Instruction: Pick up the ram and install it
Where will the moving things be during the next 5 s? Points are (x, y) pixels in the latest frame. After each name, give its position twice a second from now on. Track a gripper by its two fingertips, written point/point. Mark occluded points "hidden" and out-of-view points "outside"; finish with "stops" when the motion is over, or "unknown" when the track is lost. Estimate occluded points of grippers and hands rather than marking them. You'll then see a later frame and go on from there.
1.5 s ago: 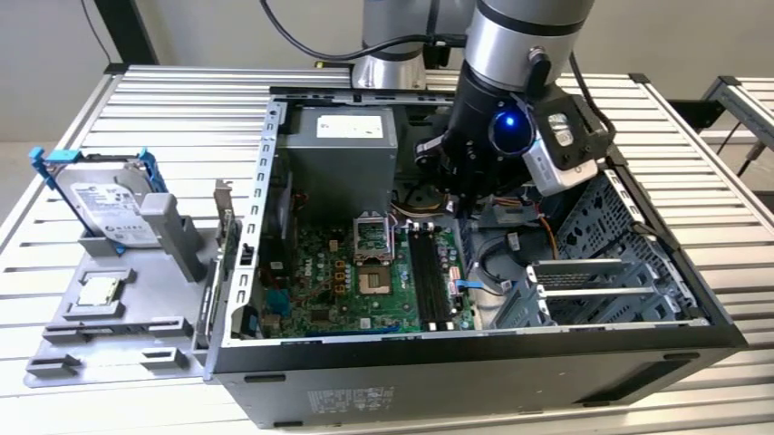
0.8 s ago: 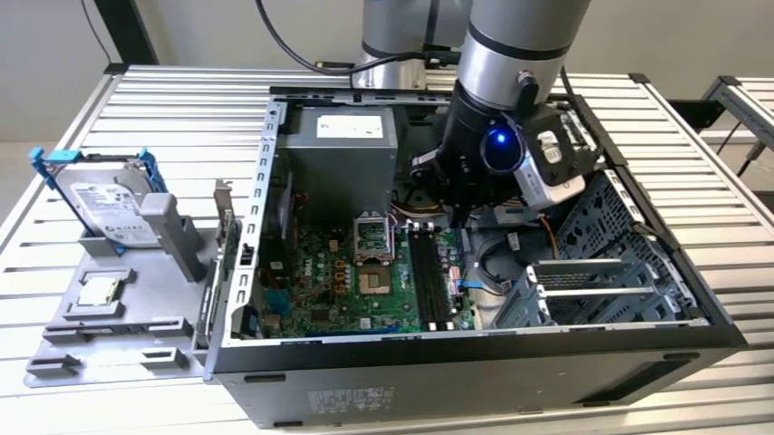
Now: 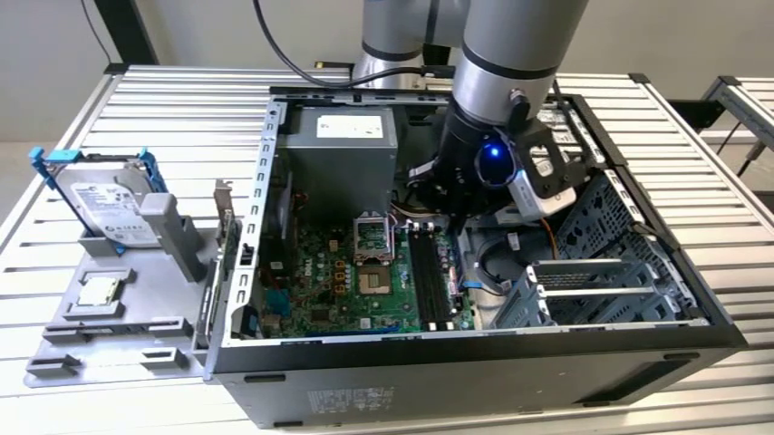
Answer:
RAM stick: (455, 245) (453, 249) (451, 253) (448, 258) (446, 263) (444, 268) stops
gripper: (453, 228)/(453, 228) (451, 233)/(451, 233) (450, 240)/(450, 240) (449, 245)/(449, 245) (447, 249)/(447, 249) (443, 253)/(443, 253) stops

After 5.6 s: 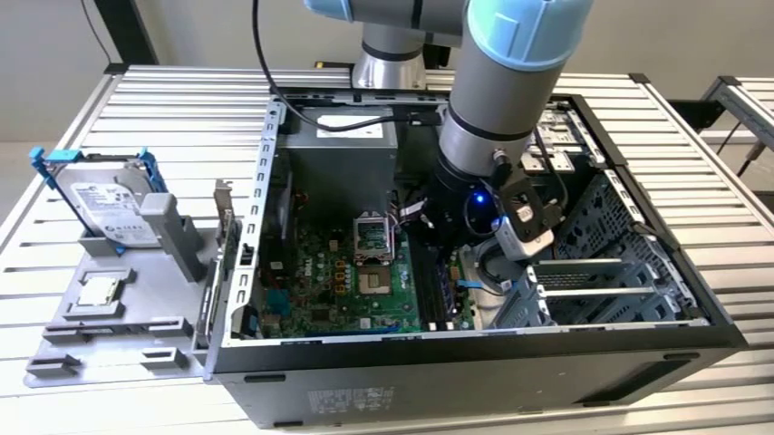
gripper: (440, 257)/(440, 257) (440, 259)/(440, 259) (440, 261)/(440, 261) (474, 254)/(409, 256) (476, 251)/(410, 252) (479, 242)/(411, 243) (479, 241)/(411, 242) (444, 248)/(444, 248) stops

